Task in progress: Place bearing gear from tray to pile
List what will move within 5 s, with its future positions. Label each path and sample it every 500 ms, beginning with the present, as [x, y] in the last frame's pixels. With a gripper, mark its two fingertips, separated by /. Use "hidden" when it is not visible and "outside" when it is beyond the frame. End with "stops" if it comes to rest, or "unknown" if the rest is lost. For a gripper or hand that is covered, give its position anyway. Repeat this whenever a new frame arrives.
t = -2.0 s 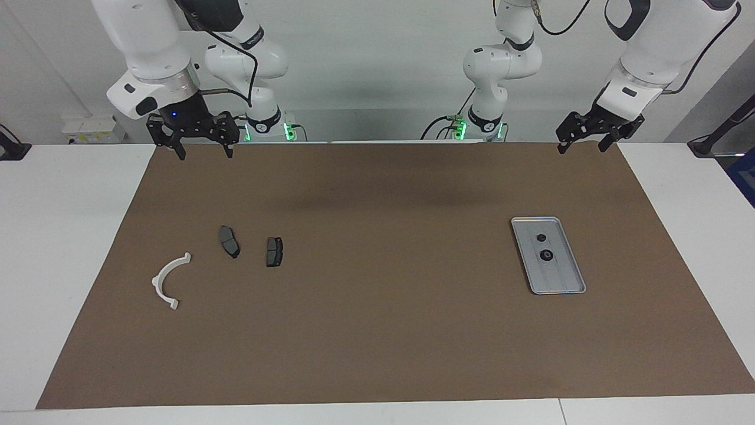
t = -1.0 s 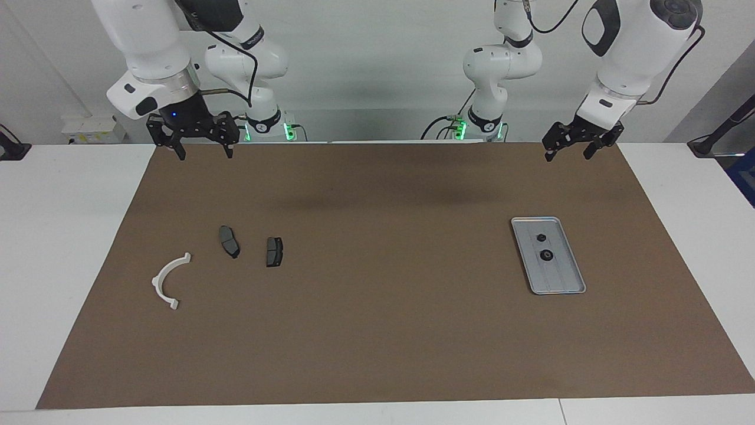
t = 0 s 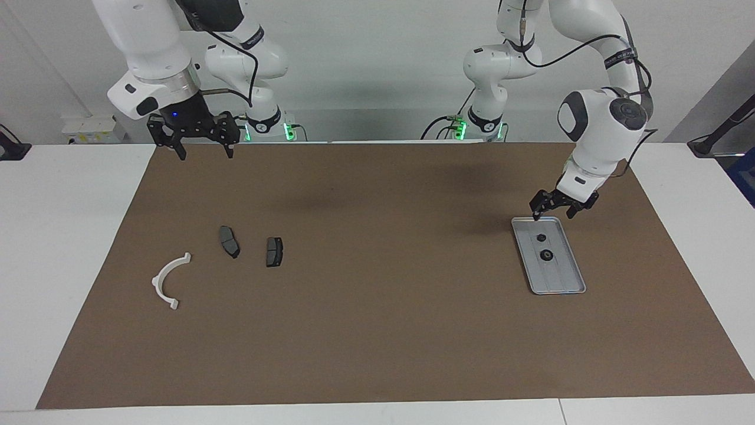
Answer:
small black bearing gear: [541, 237] [541, 237] [541, 237] [541, 237] [541, 237] [541, 237] [541, 237] [541, 237] [542, 239] [546, 242] [484, 252]
robot's left gripper: [537, 222]/[568, 219] [537, 239]/[567, 238] [534, 245]/[564, 246] [539, 243]/[570, 245] [531, 242]/[561, 244] [531, 238]/[561, 241] [530, 236]/[560, 239] [534, 238]/[553, 240] [540, 240]/[547, 240] [550, 243]/[559, 243] [478, 251]/[486, 250]

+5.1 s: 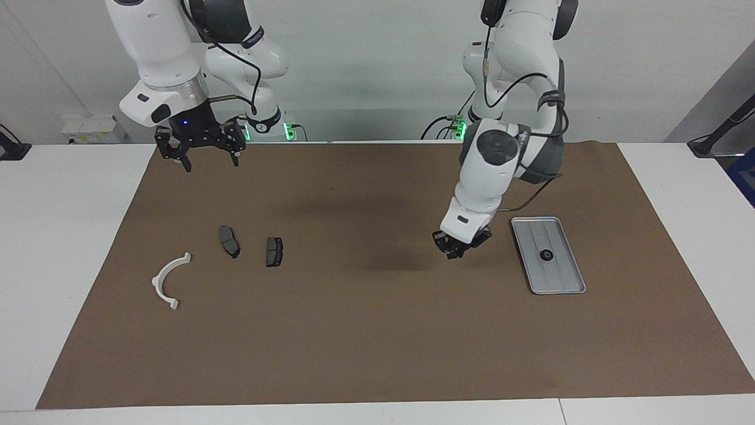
small black bearing gear: [451, 256] [428, 273] stops
robot's left gripper: [452, 258]/[460, 256] [427, 276]/[435, 274] [425, 276]/[432, 274] [419, 274]/[433, 272] [445, 285]/[477, 278] [546, 280]/[580, 277] [566, 274]/[600, 274] [554, 268]/[586, 269] [538, 265]/[569, 266] [537, 257]/[568, 259] [539, 252]/[571, 253]
robot's right gripper: [191, 169]/[234, 164] [197, 181]/[238, 176] [213, 193]/[252, 192] [222, 203]/[259, 206] [245, 218]/[279, 223] [277, 219]/[311, 226] [319, 219]/[351, 226] [346, 223]/[377, 231] [382, 235]/[412, 245] [393, 244]/[424, 255] [406, 258]/[436, 267]

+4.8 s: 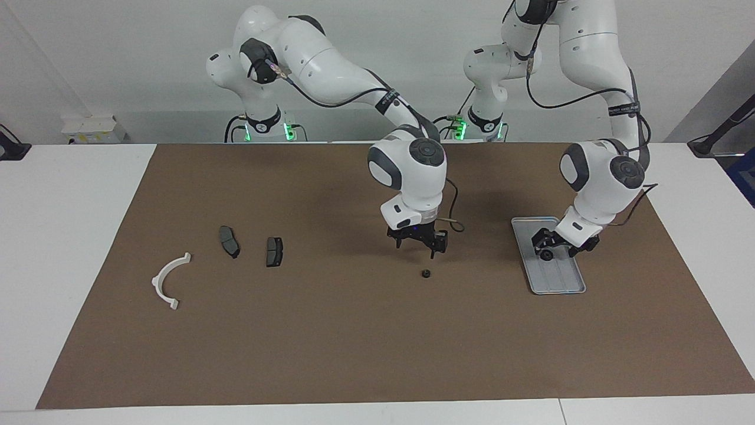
small black bearing gear: [426, 274] [426, 274] [426, 274] [426, 274] [426, 274] [426, 274] [426, 274] [424, 274] [402, 274] [355, 260] [281, 264]
larger black bearing gear: [546, 255] [546, 255] [546, 255] [546, 255] [546, 255] [546, 255] [547, 255] [553, 258] [555, 261] [512, 266] [442, 267]
robot's left gripper: [540, 252]/[571, 254] [539, 252]/[571, 253] [539, 253]/[570, 254] [538, 255]/[569, 256] [538, 256]/[569, 258] [537, 258]/[567, 259] [543, 260]/[555, 261] [553, 262]/[565, 262] [560, 263]/[572, 263] [510, 270]/[521, 269] [441, 271]/[452, 268]
robot's right gripper: [403, 251]/[434, 260] [404, 265]/[435, 274] [405, 265]/[435, 275] [401, 271]/[431, 282] [408, 267]/[437, 280] [413, 269]/[435, 279] [422, 272]/[430, 276] [421, 273]/[429, 276] [398, 273]/[407, 277] [350, 253]/[360, 255] [276, 264]/[287, 263]

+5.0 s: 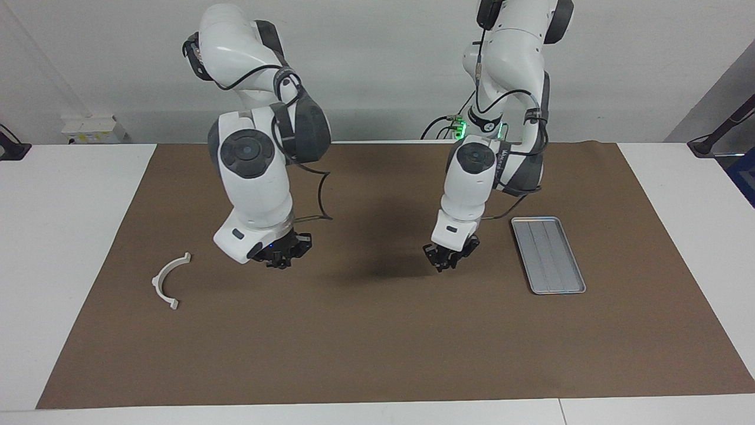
small black bearing gear: [281, 264] [250, 277] [233, 282] [232, 281] [229, 279] [226, 277] [221, 275] stops
larger black bearing gear: [441, 267] [413, 265] stops
robot's left gripper: [441, 271]/[452, 268] [413, 270]/[424, 267] [409, 269]/[420, 266] [410, 271]/[423, 267] [451, 288]/[482, 276] [554, 257]/[589, 248] [600, 206]/[637, 201] [594, 132]/[633, 129] [588, 152]/[627, 149] [585, 161]/[623, 158] [581, 162]/[620, 160]
robot's right gripper: [275, 264]/[286, 263] [245, 278]/[256, 276] [228, 284]/[238, 281] [227, 281]/[236, 279] [223, 279]/[233, 277] [223, 278]/[232, 276] [219, 276]/[229, 274] [212, 274]/[221, 272] stops

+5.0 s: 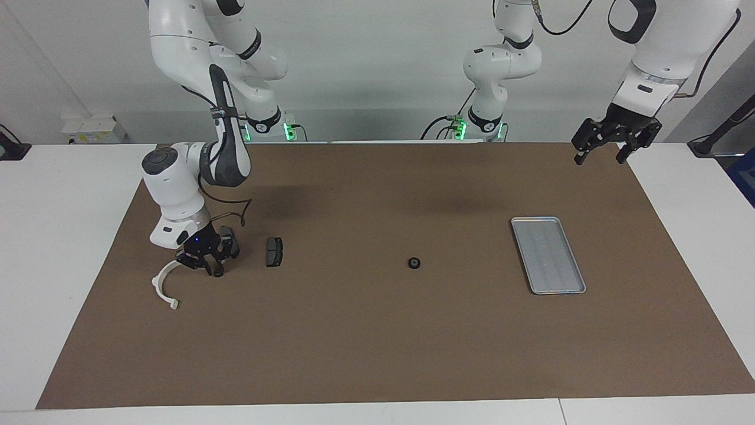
robot's left gripper: [581, 162]/[620, 160] [571, 159]/[610, 158] [573, 158]/[611, 157] [576, 152]/[615, 152] stops
robot's right gripper: [210, 273]/[221, 270] [209, 278]/[241, 266] [223, 264]/[259, 252] [260, 221]/[298, 214] [316, 195]/[352, 196] [352, 196]/[386, 199] [367, 214]/[400, 217] [382, 226]/[414, 230] [389, 240]/[420, 246] [395, 250]/[427, 256] [396, 257]/[426, 263]

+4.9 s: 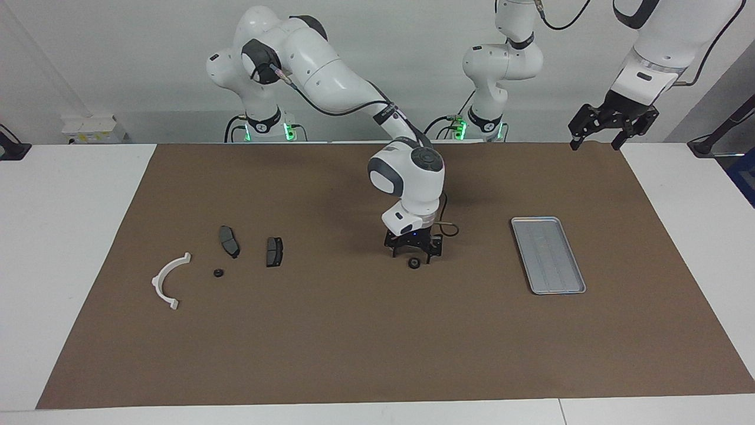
larger black bearing gear: [414, 262] [414, 262] [413, 262] [410, 264] [390, 271] [337, 272] [280, 266] [256, 267] [249, 272] [251, 278] [252, 285]
robot's right gripper: [396, 256]/[426, 262] [397, 257]/[425, 263] [404, 262]/[419, 265] [406, 263]/[418, 266] [384, 274]/[396, 276] [335, 271]/[349, 270] [272, 268]/[287, 264] [243, 269]/[258, 264] [241, 276]/[254, 271] [245, 281]/[258, 277] [246, 292]/[259, 287]

